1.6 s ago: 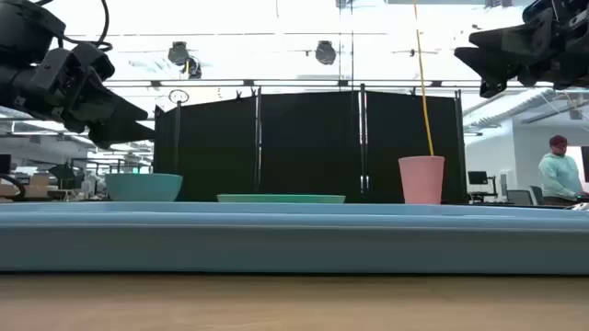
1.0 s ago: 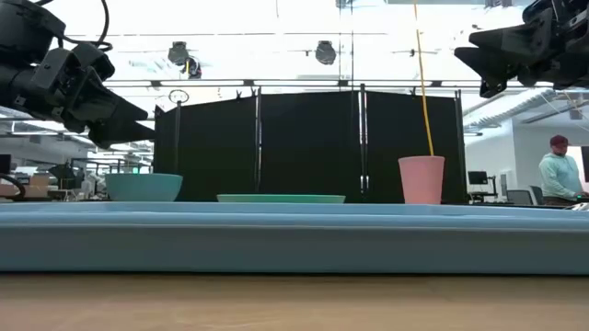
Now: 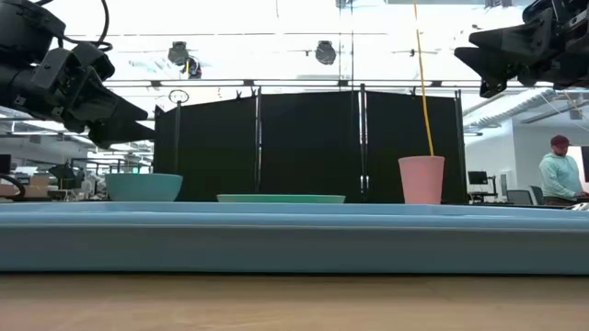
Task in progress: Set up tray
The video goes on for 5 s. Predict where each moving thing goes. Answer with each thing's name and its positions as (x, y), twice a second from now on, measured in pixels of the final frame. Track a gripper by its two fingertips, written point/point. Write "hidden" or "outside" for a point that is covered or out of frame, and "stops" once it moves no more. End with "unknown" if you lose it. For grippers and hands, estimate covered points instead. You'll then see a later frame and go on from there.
robot's left gripper: (156, 135)/(146, 117) (156, 135)/(146, 117) (156, 135)/(146, 117) (156, 135)/(146, 117) (156, 135)/(146, 117) (166, 90)/(161, 70) (161, 101)/(166, 83) (158, 103)/(166, 88) (160, 106)/(166, 89) (160, 110)/(166, 91) (159, 114)/(166, 96)
robot's right gripper: (472, 59)/(460, 70) (472, 60)/(460, 70) (472, 59)/(460, 70) (472, 59)/(460, 70) (472, 59)/(460, 70) (472, 59)/(460, 70) (474, 42)/(462, 54) (475, 38)/(463, 50) (450, 50)/(457, 59) (435, 85)/(445, 84) (435, 160)/(445, 158)

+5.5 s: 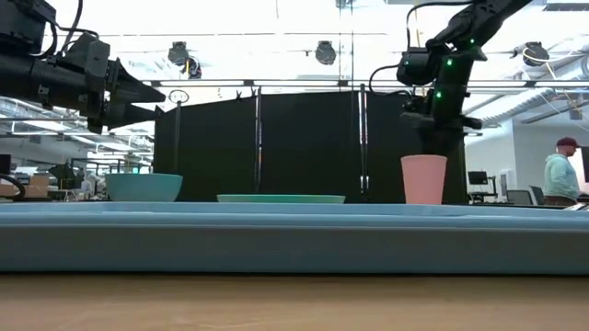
pink cup: (424, 181) (424, 182) (423, 182) (403, 157) (377, 108) (378, 110) (393, 150) (394, 171) (391, 175) stops
robot's right gripper: (430, 166)/(440, 165) (426, 166)/(436, 165) (431, 184)/(441, 184) (417, 159)/(417, 159) (375, 93)/(375, 93) (374, 112)/(374, 112) (386, 152)/(386, 152) (387, 169)/(387, 169) stops

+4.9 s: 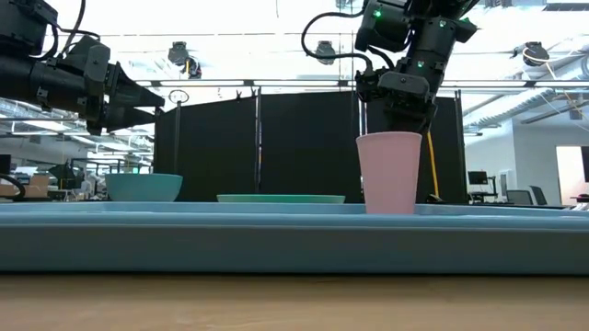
robot's right gripper: (386, 168)/(387, 170) (386, 168)/(387, 170) (381, 152)/(383, 154) (378, 141)/(379, 143) (321, 103)/(323, 106) (342, 180)/(345, 181) (331, 190)/(341, 193) (338, 195)/(348, 196) (336, 200)/(345, 203) (337, 197)/(337, 197) (324, 190)/(325, 191)

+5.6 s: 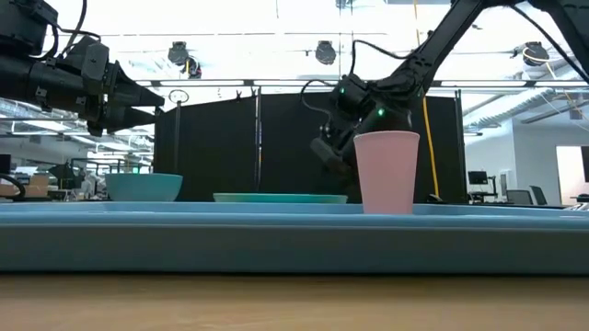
pink cup: (387, 175) (387, 175) (387, 175) (393, 174) (415, 172) (415, 172) (415, 172) (417, 172) stops
green plate: (280, 200) (280, 200) (281, 200) (280, 197) (293, 162) (380, 64) (365, 105) (357, 188) (364, 190) stops
light blue tray: (294, 235) (294, 235) (294, 235) (294, 241) (294, 263) stops
robot's right gripper: (318, 198)/(328, 200) (331, 186)/(343, 187) (337, 203)/(349, 204) (341, 205)/(342, 205) (309, 157)/(309, 157) (303, 40)/(303, 40) (315, 115)/(315, 115) (348, 164)/(348, 164) (333, 154)/(333, 154) (318, 100)/(315, 106) (436, 137)/(436, 137)

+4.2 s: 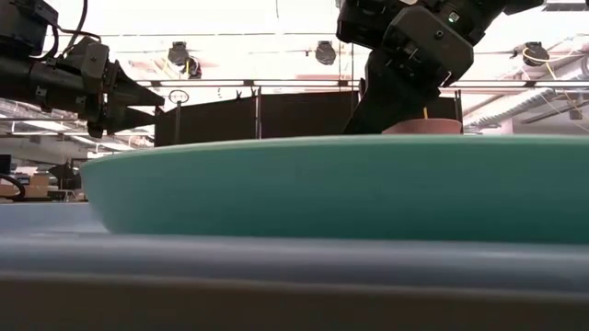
pink cup: (421, 173) (421, 173) (421, 173) (421, 173) (422, 173) (425, 173) (418, 174) (403, 175) stops
green plate: (366, 189) (366, 189) (366, 189) (342, 134) (352, 134) (399, 185) (408, 189) (405, 194) stops
light blue tray: (296, 265) (296, 265) (296, 265) (296, 265) (296, 265) (297, 264) (298, 255) (296, 245) stops
robot's left gripper: (159, 120)/(165, 102) (159, 122)/(164, 104) (158, 122)/(164, 104) (158, 122)/(164, 104) (158, 122)/(164, 104) (158, 123)/(164, 105) (158, 123)/(164, 105) (158, 123)/(164, 105) (158, 123)/(164, 105) (118, 118)/(140, 101) (86, 134)/(119, 126)
robot's right gripper: (332, 153)/(333, 154) (353, 114)/(352, 115) (510, 140)/(510, 140) (541, 221)/(541, 221) (523, 224)/(523, 224) (505, 240)/(505, 240) (499, 251)/(499, 251) (459, 235)/(459, 235) (427, 134)/(427, 134) (404, 8)/(404, 10) outside/(453, 3)

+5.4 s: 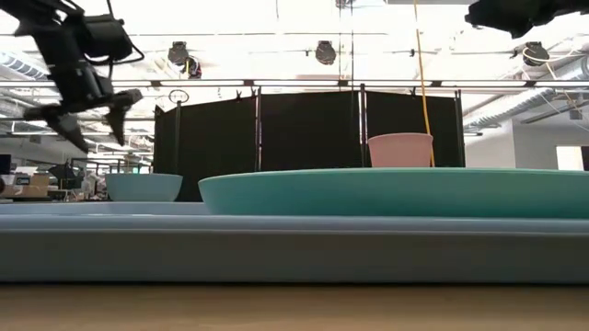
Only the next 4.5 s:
blue bowl: (144, 189) (144, 189) (144, 189) (152, 181) (192, 111) (239, 26) (318, 90) (343, 119) (364, 118) (378, 134)
robot's left gripper: (90, 153)/(124, 147) (81, 180)/(116, 177) (98, 184)/(125, 181) (114, 180)/(115, 180) (166, 115)/(167, 114) (230, 71)/(231, 70) (296, 123)/(296, 122) (308, 142)/(309, 142) (315, 141)/(315, 140) (321, 164)/(322, 162)
robot's right gripper: (475, 8)/(471, 17) outside/(483, 4) outside/(483, 11) outside/(486, 9) outside/(486, 8) outside/(485, 10) stops

